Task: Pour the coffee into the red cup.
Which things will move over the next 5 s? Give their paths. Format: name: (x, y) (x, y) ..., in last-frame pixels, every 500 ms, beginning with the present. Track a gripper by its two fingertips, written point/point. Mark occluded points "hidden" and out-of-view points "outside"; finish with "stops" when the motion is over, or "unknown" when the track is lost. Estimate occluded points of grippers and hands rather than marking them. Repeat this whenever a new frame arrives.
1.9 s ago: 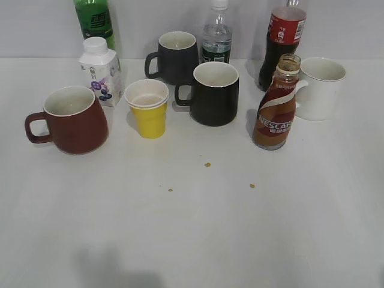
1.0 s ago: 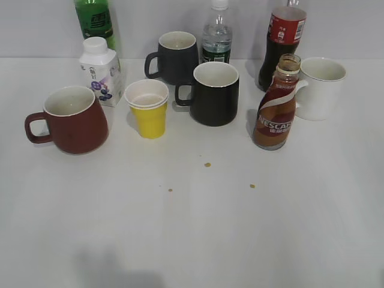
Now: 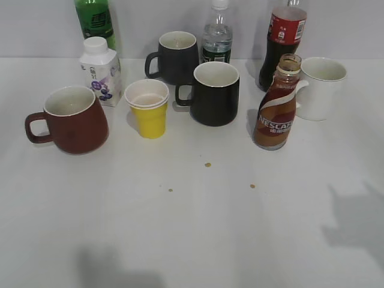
red mug: (72, 120) (72, 120) (72, 120) (72, 120) (72, 120) (73, 118) (77, 109) (73, 108) (78, 112) (91, 121) (131, 148)
Nescafe coffee bottle: (278, 104) (278, 104) (278, 104) (278, 104) (278, 104) (278, 104) (278, 104) (278, 104) (276, 104) (276, 103) (279, 91)
robot's left gripper: outside outside (1, 145)/(18, 145) (8, 132)/(29, 133) (20, 126)/(41, 128) (36, 113)/(51, 115) (49, 106)/(53, 107) (41, 95)/(46, 96) (40, 89)/(44, 90) (65, 100)/(69, 101) (106, 116)/(110, 119)
robot's right gripper: outside (376, 116)/outside (350, 116)/(380, 111) (351, 113)/(379, 109) (352, 109)/(380, 105) (352, 109)/(381, 104) (320, 118)/(348, 107) (279, 118)/(317, 107) (255, 124)/(289, 115) (252, 122)/(281, 116) (251, 115)/(276, 110)

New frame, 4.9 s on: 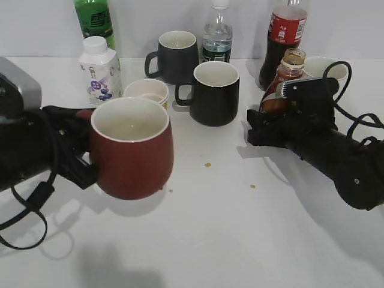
red mug: (128, 148) (148, 151) (170, 136) (177, 139) (187, 133) (188, 144) (188, 146) (188, 152) (189, 158) (189, 165) (189, 166)
Nescafe coffee bottle: (280, 98) (273, 54) (245, 48) (236, 58) (232, 65) (231, 68) (230, 70) (229, 72) stops
robot's left gripper: (104, 115)/(108, 118) (127, 121)/(131, 123) (150, 103)/(154, 105) (158, 108)/(161, 110) (167, 99)/(170, 102) (170, 107)/(173, 110) (172, 110)/(175, 113) (173, 112)/(176, 116) (175, 117)/(177, 120) (176, 123)/(179, 127) (177, 123)/(179, 127)
robot's right gripper: (251, 115)/(276, 110) (246, 78)/(271, 60) (223, 65)/(241, 36) (217, 75)/(226, 40) (215, 79)/(220, 43) (217, 78)/(219, 42) (218, 78)/(218, 42) (218, 77)/(217, 42) (219, 77)/(216, 42) (219, 75)/(216, 41) (220, 73)/(215, 40)

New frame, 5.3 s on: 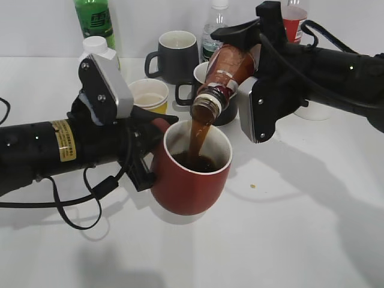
red mug: (189, 166) (189, 167) (190, 165) (173, 129) (155, 93) (89, 80) (70, 95) (82, 110) (88, 110) stops
Nescafe coffee bottle: (229, 73) (229, 71) (231, 66) (245, 45) (258, 24) (293, 44) (310, 50) (311, 49) (297, 75) (287, 95) (296, 107)
robot's left gripper: (177, 124)/(179, 127) (177, 124)/(179, 127) (177, 122)/(180, 126) (171, 101)/(174, 105) (132, 66)/(136, 68) (45, 65)/(49, 66) (41, 82)/(45, 83) (59, 100)/(62, 101) (55, 96)/(69, 99) (47, 114)/(64, 117) (17, 114)/(36, 115)
robot's right gripper: (221, 68)/(216, 35) (221, 66)/(216, 34) (222, 70)/(220, 35) (220, 76)/(229, 40) (232, 40)/(257, 16) (262, 62)/(291, 53) (280, 71)/(310, 66) (280, 70)/(310, 64) (270, 98)/(298, 92) (260, 115)/(287, 109) (267, 126)/(296, 120)

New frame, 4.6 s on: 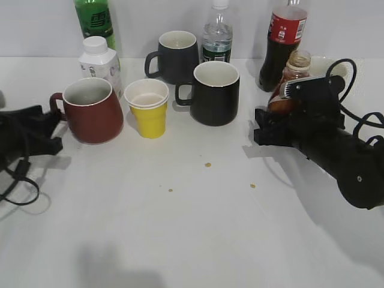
Nescafe coffee bottle: (286, 98) (298, 110) (298, 117) stops
robot's left gripper: (42, 111)/(59, 114) (9, 117)/(28, 118) outside outside outside outside outside outside outside stops
robot's right gripper: (260, 115)/(287, 108) (271, 128)/(301, 122) (268, 141)/(303, 134) (286, 161)/(323, 154) (316, 198)/(352, 188) outside outside outside outside outside outside

